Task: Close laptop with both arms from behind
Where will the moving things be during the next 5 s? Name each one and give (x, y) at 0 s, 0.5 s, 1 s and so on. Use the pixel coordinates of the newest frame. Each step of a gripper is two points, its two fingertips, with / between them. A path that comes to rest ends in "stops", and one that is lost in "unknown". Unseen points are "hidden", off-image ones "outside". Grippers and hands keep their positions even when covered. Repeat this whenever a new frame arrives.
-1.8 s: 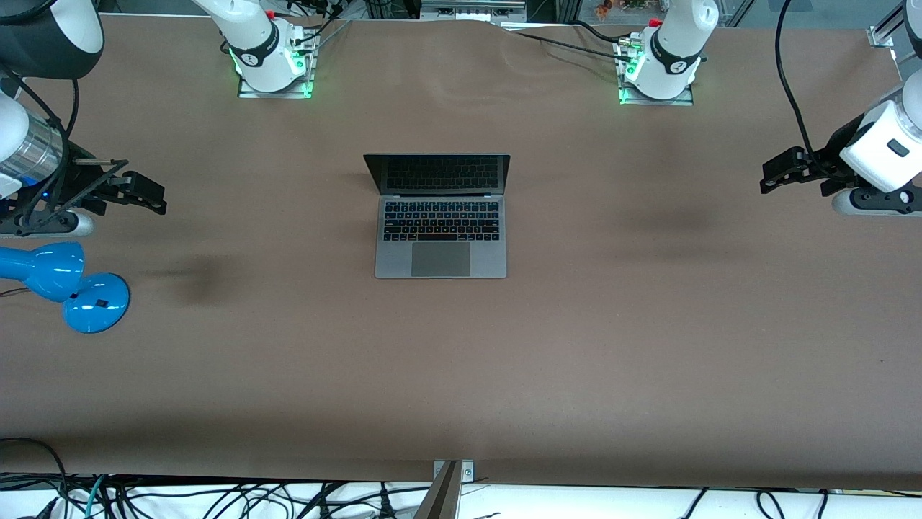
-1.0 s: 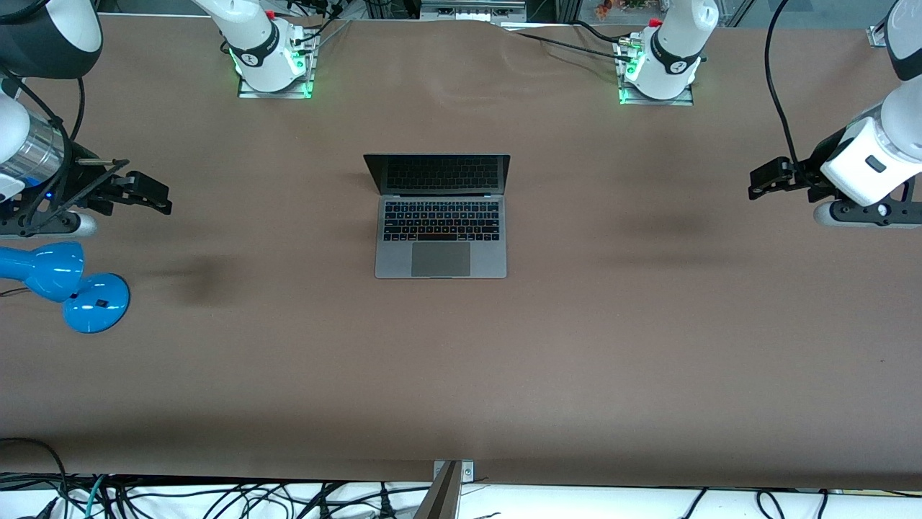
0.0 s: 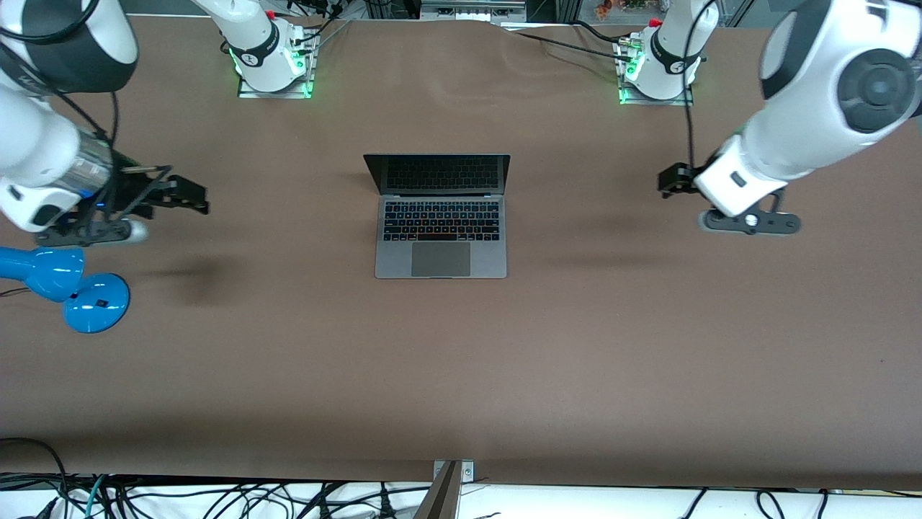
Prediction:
robot's left gripper: (666, 193)/(718, 196) (618, 173)/(669, 177) (573, 148)/(624, 150) (522, 136)/(568, 135) (494, 132)/(536, 130) (480, 134)/(518, 128) (486, 137)/(498, 135) (489, 146)/(489, 146) (492, 163)/(492, 163) (494, 183)/(494, 183) (497, 191)/(497, 191)
robot's right gripper: (156, 214)/(207, 209) (239, 188)/(285, 175) (309, 166)/(356, 159) (355, 146)/(375, 144) (373, 145)/(376, 145) (378, 150)/(381, 150) (380, 151)/(382, 151) (380, 158)/(382, 158) (381, 163)/(384, 163) (382, 161)/(385, 161) (383, 177)/(385, 177)

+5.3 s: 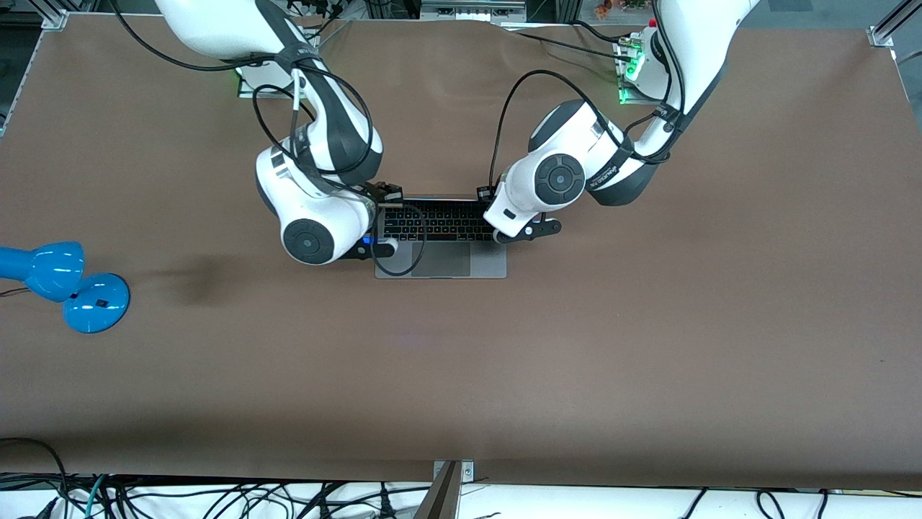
robot's left gripper: (497, 192)/(498, 192) (499, 202)/(499, 202) (506, 214)/(506, 214) (501, 227)/(502, 227) (501, 237)/(502, 237) (502, 240)/(502, 240) (503, 244)/(503, 244) (503, 245)/(503, 244) (501, 253)/(513, 250) (527, 242)/(566, 234) (610, 216)/(658, 209)
robot's right gripper: (380, 185)/(383, 185) (379, 199)/(382, 199) (382, 214)/(384, 214) (382, 230)/(385, 229) (382, 244)/(384, 243) (380, 252)/(382, 251) (379, 257)/(381, 257) (381, 261)/(383, 261) (381, 265)/(387, 264) (364, 277)/(397, 271) (305, 271)/(352, 263)

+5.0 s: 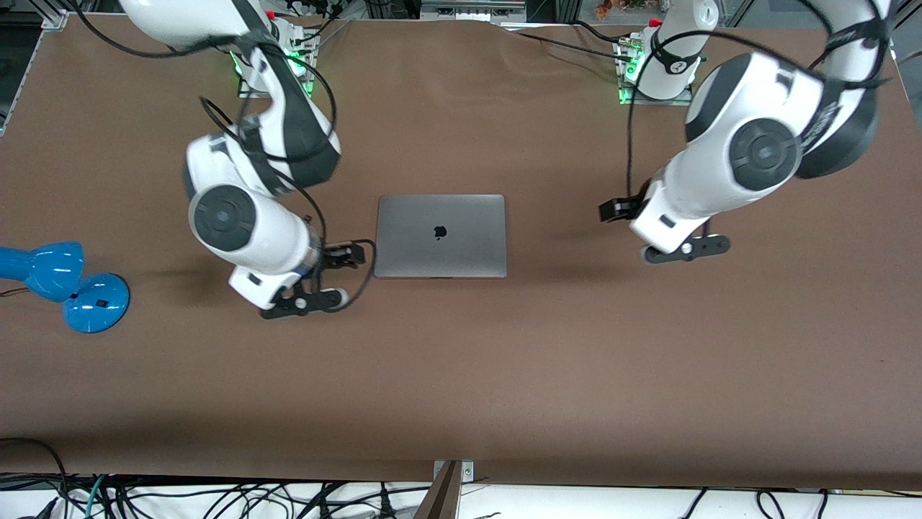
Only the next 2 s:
robot's left gripper: (610, 216)/(658, 209) (673, 194)/(724, 192) (696, 170)/(750, 173) (709, 173)/(764, 176) (710, 173)/(765, 177)
robot's right gripper: (305, 271)/(352, 263) (219, 252)/(270, 250) (142, 214)/(194, 218) (113, 183)/(165, 191) (100, 170)/(157, 177)

